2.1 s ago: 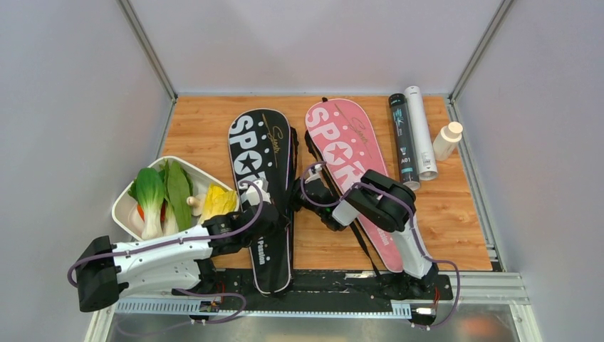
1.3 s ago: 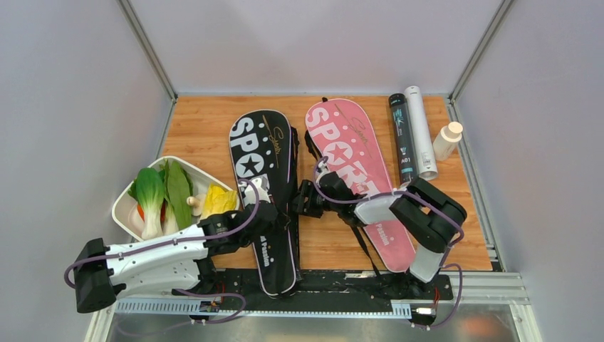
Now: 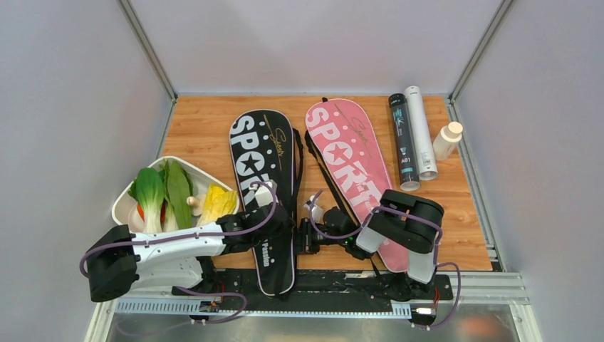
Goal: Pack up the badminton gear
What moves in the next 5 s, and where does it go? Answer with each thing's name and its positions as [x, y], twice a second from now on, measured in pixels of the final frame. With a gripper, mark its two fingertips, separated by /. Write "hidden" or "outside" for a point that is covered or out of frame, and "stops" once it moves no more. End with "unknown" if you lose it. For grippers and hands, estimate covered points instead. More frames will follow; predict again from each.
black racket bag: [266, 189] [267, 190] [267, 190] [265, 187] [275, 180] [299, 170] [291, 192] [283, 204] [286, 205] stops
robot's left gripper: [295, 222]/[295, 222] [289, 219]/[301, 216] [269, 193]/[285, 190] [258, 200]/[274, 197] [247, 157]/[265, 151] [217, 110]/[233, 100] [220, 135]/[234, 123] [218, 125]/[230, 109] [225, 165]/[235, 155] [239, 174]/[245, 169] [243, 174]/[250, 168]
robot's right gripper: [282, 250]/[284, 250] [299, 233]/[311, 237] [293, 201]/[310, 205] [281, 199]/[288, 200] [294, 172]/[294, 172] [312, 157]/[312, 157] [308, 197]/[308, 197] [301, 216]/[301, 215] [297, 216]/[309, 202] [296, 177]/[312, 169] [285, 179]/[292, 175]

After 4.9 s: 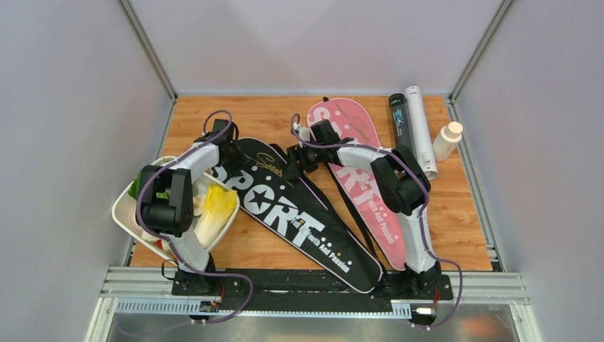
black racket bag: [289, 206] [288, 202] [296, 152] [305, 170] [301, 165] [303, 155] [319, 165] [324, 171] [324, 171] [326, 172] [329, 175]
robot's left gripper: [243, 173]/[249, 168] [242, 148]/[249, 142] [210, 91]/[220, 79] [192, 112]/[202, 97] [197, 110]/[207, 95] [199, 100]/[209, 84] [212, 136]/[222, 121] [224, 144]/[233, 129] [234, 148]/[241, 136] [239, 148]/[242, 142] [244, 150]/[244, 150]
robot's right gripper: [284, 178]/[294, 173] [290, 171]/[290, 171] [282, 122]/[283, 122] [287, 151]/[287, 151] [276, 138]/[276, 138] [273, 119]/[273, 119] [299, 156]/[299, 155] [296, 163]/[296, 162] [298, 168]/[298, 168] [304, 169]/[304, 169] [294, 177]/[305, 162]

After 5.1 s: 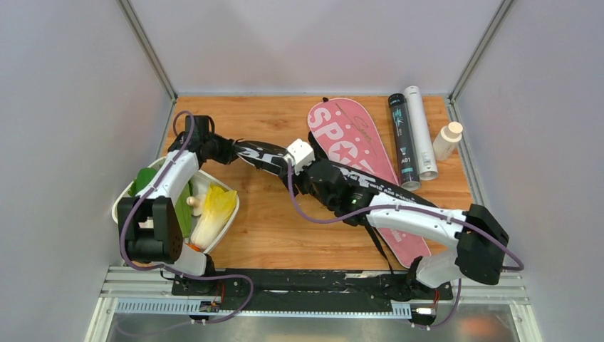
black racket bag: [330, 176] [333, 177] [334, 179] [335, 179] [335, 180] [329, 174] [312, 161] [292, 155] [284, 156] [283, 149] [294, 147]
black shuttlecock tube: [404, 142] [404, 142] [404, 142] [404, 142] [404, 142] [404, 139] [402, 132] [401, 126] stops
robot's left gripper: [245, 151]/[245, 151] [248, 152]/[248, 152] [247, 155]/[247, 155] [248, 157]/[248, 157] [247, 157]/[247, 157] [241, 152]/[241, 152] [222, 142]/[222, 142] [195, 144]/[195, 144] [186, 135]/[186, 135] [196, 122]/[196, 122] [208, 104]/[208, 104]
robot's right gripper: [285, 176]/[302, 161] [261, 185]/[274, 182] [253, 178]/[265, 177] [255, 168]/[262, 168] [265, 171]/[265, 171] [292, 177]/[292, 177] [373, 173]/[373, 173] [424, 170]/[424, 170] [415, 159]/[419, 162] [366, 154]/[384, 154] [300, 177]/[320, 156]

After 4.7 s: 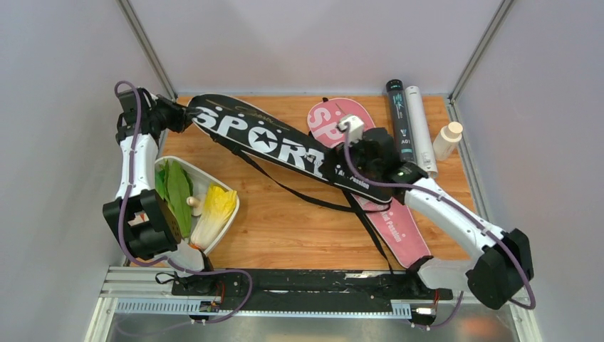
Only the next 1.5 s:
black racket bag: [282, 145] [305, 148] [317, 162] [324, 173]
robot's left gripper: [201, 111]/[201, 111] [229, 100]/[229, 100] [247, 120]/[257, 109] [221, 116]/[237, 107]
robot's right gripper: [321, 167]/[342, 153] [303, 172]/[324, 153] [321, 161]/[347, 147] [332, 157]/[362, 150]

